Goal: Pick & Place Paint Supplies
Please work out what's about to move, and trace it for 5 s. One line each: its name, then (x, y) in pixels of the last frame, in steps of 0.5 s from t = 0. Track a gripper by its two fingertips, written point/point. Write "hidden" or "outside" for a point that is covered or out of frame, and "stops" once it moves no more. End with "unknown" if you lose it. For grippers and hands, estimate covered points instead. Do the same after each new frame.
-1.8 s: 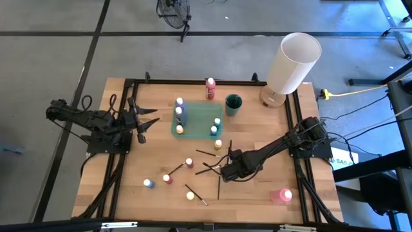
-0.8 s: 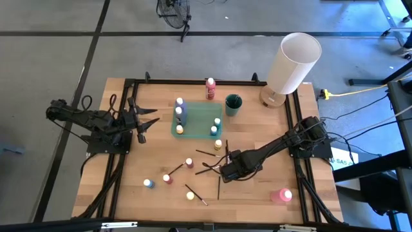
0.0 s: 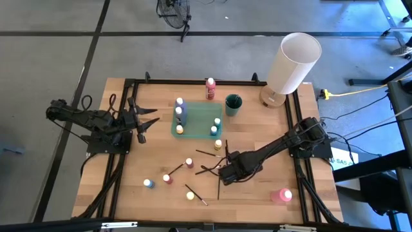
thin black paintbrush: (212, 172) (207, 172) (204, 166) (195, 160) (184, 160) (177, 158) (174, 153) (173, 147) (173, 142) stops
robot's left gripper: (158, 111)/(160, 118) (158, 111)/(160, 119) (167, 128)/(167, 136) (164, 143)/(164, 147) (163, 158)/(163, 158) (162, 158)/(162, 158) (166, 150)/(166, 149) (168, 145)/(168, 145) (168, 145)/(168, 145) (166, 146)/(167, 146) (165, 142)/(167, 144)
robot's right gripper: (239, 175)/(239, 175) (237, 174)/(237, 174) (223, 175)/(223, 175) (202, 173)/(202, 173) (191, 173)/(191, 173) (186, 173)/(186, 173) (181, 165)/(181, 165) (179, 157)/(179, 157) stops

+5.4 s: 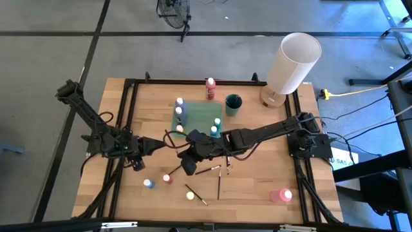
thin black paintbrush: (171, 142) (169, 144) (170, 143) (170, 143) (171, 141) (171, 137) (166, 137) (152, 145) (159, 157) (168, 162) (171, 160)
robot's left gripper: (165, 144)/(167, 145) (167, 144)/(169, 145) (169, 144)/(170, 144) (170, 144)/(171, 144) (174, 143)/(175, 143) (175, 140)/(175, 140) (170, 133)/(170, 134) (153, 147)/(153, 148) (166, 158)/(166, 159) (175, 163)/(174, 164) (175, 161)/(175, 162)
robot's right gripper: (178, 156)/(178, 156) (175, 158)/(175, 158) (176, 158)/(176, 158) (176, 158)/(176, 158) (176, 158)/(176, 158) (175, 160)/(176, 159) (177, 166)/(178, 161) (172, 171)/(173, 160) (170, 175)/(170, 164) (168, 171)/(169, 159) (166, 168)/(165, 156)

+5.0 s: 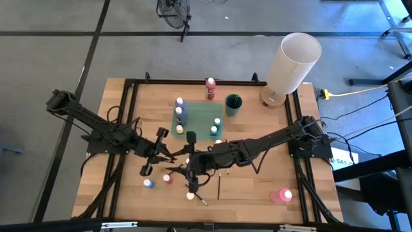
thin black paintbrush: (171, 160) (173, 155) (173, 155) (173, 156) (201, 149) (224, 142) (241, 135) (250, 130) (247, 130) (234, 130) (225, 110)
robot's left gripper: (175, 161)/(175, 162) (178, 156)/(177, 157) (177, 157)/(177, 158) (177, 156)/(177, 158) (176, 147)/(174, 154) (167, 138)/(165, 145) stops
robot's right gripper: (166, 168)/(165, 156) (165, 163)/(165, 153) (165, 159)/(165, 157) (166, 158)/(166, 157) (183, 150)/(184, 149) (232, 133)/(233, 133) (250, 128)/(250, 128) (251, 121)/(251, 121) (249, 121)/(249, 121) (227, 127)/(228, 126) (223, 99)/(223, 99)

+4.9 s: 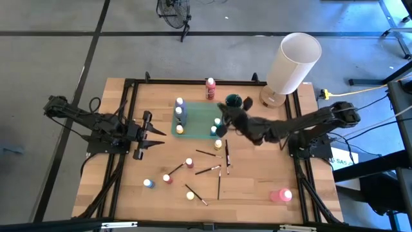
thin black paintbrush: (222, 111) (238, 102) (239, 99) (239, 98) (237, 98) (235, 98) (234, 99) (234, 100) stops
robot's right gripper: (218, 104)/(219, 104) (238, 100)/(238, 100) (243, 96)/(243, 96) (240, 90)/(241, 90) (236, 89)/(237, 89) (234, 90)/(234, 90) (232, 93)/(233, 92) (232, 94)/(232, 93) (231, 95)/(233, 92) (227, 97)/(232, 90) (217, 115)/(218, 105)

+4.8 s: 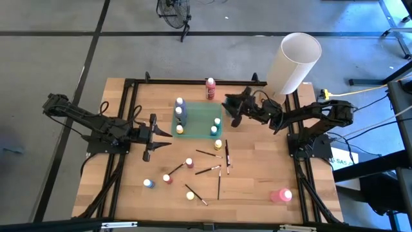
robot's left gripper: (173, 137)/(172, 143) (172, 142)/(170, 150) (172, 142)/(169, 152) (172, 142)/(169, 153) (172, 143)/(169, 153) (172, 143)/(169, 153) (172, 144)/(169, 154) stops
robot's right gripper: (221, 104)/(224, 95) (216, 132)/(215, 121) (217, 160)/(214, 149) (223, 174)/(224, 164) (231, 172)/(235, 164) (228, 177)/(233, 169) (227, 174)/(234, 167) (227, 173)/(234, 167) (226, 174)/(233, 168) (225, 174)/(232, 169) (225, 177)/(232, 171)

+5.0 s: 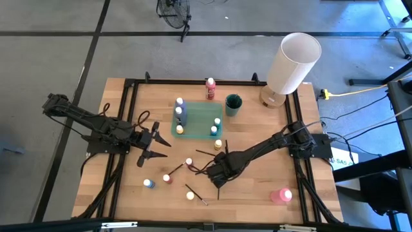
thin black paintbrush: (228, 153) (228, 153) (228, 153) (228, 153) (229, 152) (231, 150) (224, 149) (205, 150) (185, 151) stops
robot's left gripper: (171, 147)/(168, 156) (171, 147)/(168, 156) (171, 147)/(168, 156) (171, 147)/(168, 156) (171, 147)/(168, 156) (171, 149)/(167, 158) (168, 153)/(163, 163) (167, 146)/(166, 154) (171, 143)/(171, 148) (175, 147)/(175, 149) (177, 146)/(177, 147)
robot's right gripper: (225, 177)/(232, 171) (226, 176)/(231, 172) (228, 174)/(230, 172) (228, 173)/(229, 172) (231, 172)/(231, 172) (233, 172)/(233, 172) (227, 174)/(227, 174) (210, 173)/(210, 173) (197, 167)/(197, 167) (196, 167)/(196, 167) (193, 168)/(193, 168)

